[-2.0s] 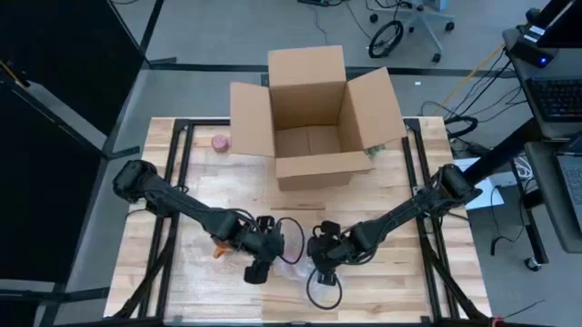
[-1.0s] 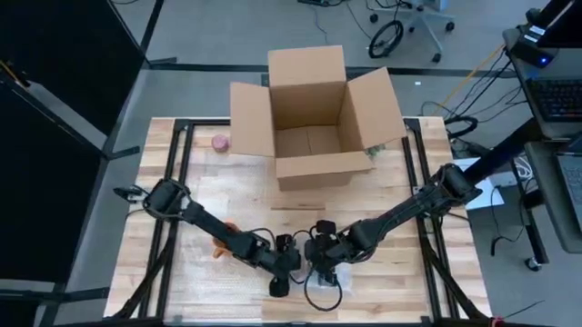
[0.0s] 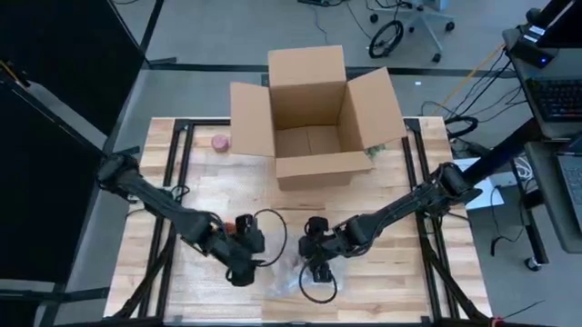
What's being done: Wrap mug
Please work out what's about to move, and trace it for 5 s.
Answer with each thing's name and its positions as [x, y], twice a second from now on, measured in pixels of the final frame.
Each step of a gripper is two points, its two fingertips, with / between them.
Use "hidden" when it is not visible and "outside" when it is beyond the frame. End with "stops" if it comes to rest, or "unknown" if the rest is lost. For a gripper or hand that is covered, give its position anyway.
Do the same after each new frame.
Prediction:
left gripper: [263, 243]/[258, 263] [266, 252]/[263, 272] [288, 262]/[286, 283] [303, 255]/[302, 272] [304, 259]/[302, 270] stops
right gripper: [304, 253]/[305, 257] [304, 253]/[305, 257] [304, 253]/[305, 257] [306, 249]/[308, 257] [318, 244]/[321, 258] [341, 246]/[345, 264] [339, 250]/[339, 270] [322, 253]/[326, 270] [314, 251]/[318, 267] [334, 243]/[339, 263] [323, 248]/[326, 266]

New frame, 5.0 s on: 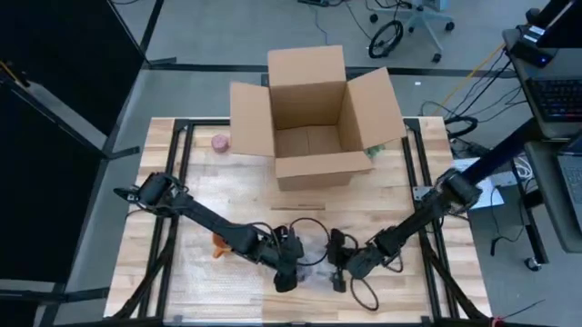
left gripper: [302, 261]/[300, 269] [303, 261]/[301, 269] [304, 261]/[302, 269] [303, 261]/[301, 269] [302, 256]/[300, 269] [293, 239]/[292, 260] [283, 228]/[285, 248] [287, 238]/[289, 258] [291, 248]/[293, 267] [294, 253]/[295, 271] [292, 253]/[294, 272]
right gripper: [323, 248]/[326, 266] [319, 252]/[323, 267] [335, 241]/[336, 261] [310, 242]/[311, 264] [299, 251]/[300, 269] [299, 254]/[301, 270] [299, 254]/[301, 267] [298, 252]/[300, 262] [297, 250]/[299, 256] [297, 249]/[299, 253] [303, 245]/[305, 249]

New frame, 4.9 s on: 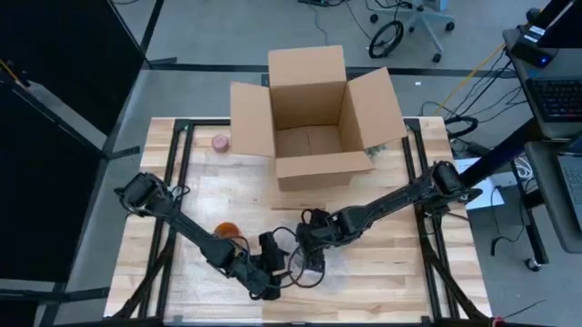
right gripper: [300, 247]/[302, 252] [314, 235]/[316, 240] [346, 226]/[348, 230] [333, 233]/[335, 237] [320, 240]/[322, 243] [308, 248]/[310, 250] [296, 255]/[298, 258] [287, 263]/[289, 266] [287, 263]/[289, 266] [291, 258]/[292, 262] [295, 253]/[297, 257]

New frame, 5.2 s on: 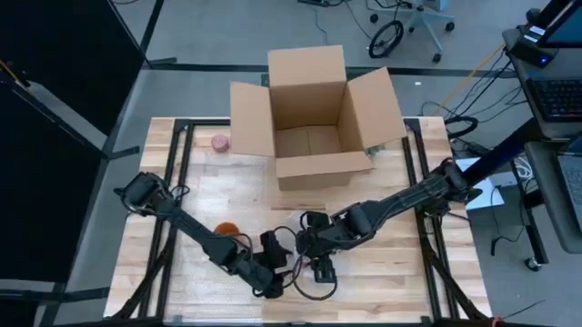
clear bubble wrap sheet: [306, 253] [308, 252] [307, 255] [305, 258] [305, 259] [307, 259] [308, 261] stops
left gripper: [294, 252]/[296, 270] [294, 252]/[296, 270] [294, 252]/[296, 270] [294, 252]/[296, 270] [294, 252]/[296, 270] [293, 252]/[296, 270] [292, 251]/[294, 270] [291, 251]/[294, 269] [291, 251]/[294, 269] [286, 250]/[288, 268] [275, 250]/[274, 266]
right gripper: [297, 252]/[299, 255] [305, 239]/[306, 243] [297, 250]/[299, 254] [289, 262]/[291, 265] [290, 261]/[292, 264] [290, 259]/[292, 263] [281, 267]/[283, 271] [282, 268]/[284, 272] [283, 269]/[285, 273] stops

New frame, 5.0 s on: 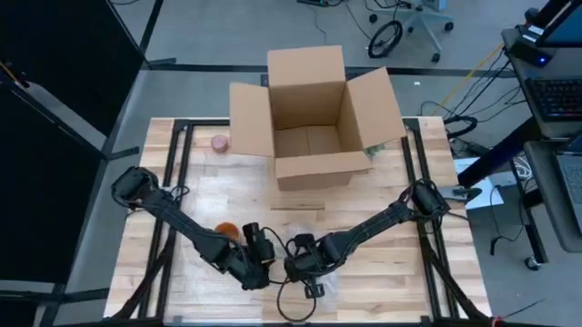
left gripper: [275, 250]/[274, 266] [275, 238]/[272, 254] [264, 242]/[260, 258] [271, 252]/[268, 269] [268, 245]/[262, 261] [273, 241]/[267, 257] [291, 241]/[288, 255] [282, 249]/[284, 259] [282, 259]/[284, 265] [288, 259]/[290, 266] [293, 259]/[295, 266]

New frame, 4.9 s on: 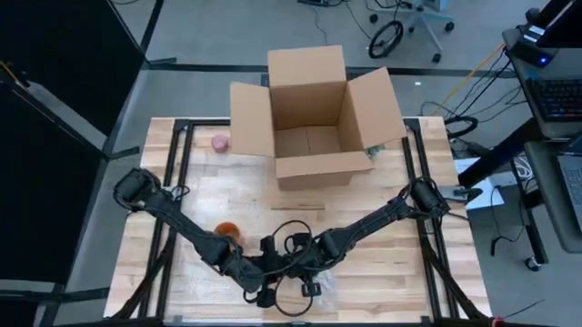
right gripper: [283, 269]/[285, 272] [284, 268]/[286, 271] [286, 266]/[288, 269] [291, 263]/[293, 266] [296, 253]/[298, 256] [308, 263]/[310, 267] [298, 269]/[300, 272] [290, 267]/[292, 271] [292, 262]/[294, 266] [296, 254]/[298, 259] [297, 245]/[300, 251]

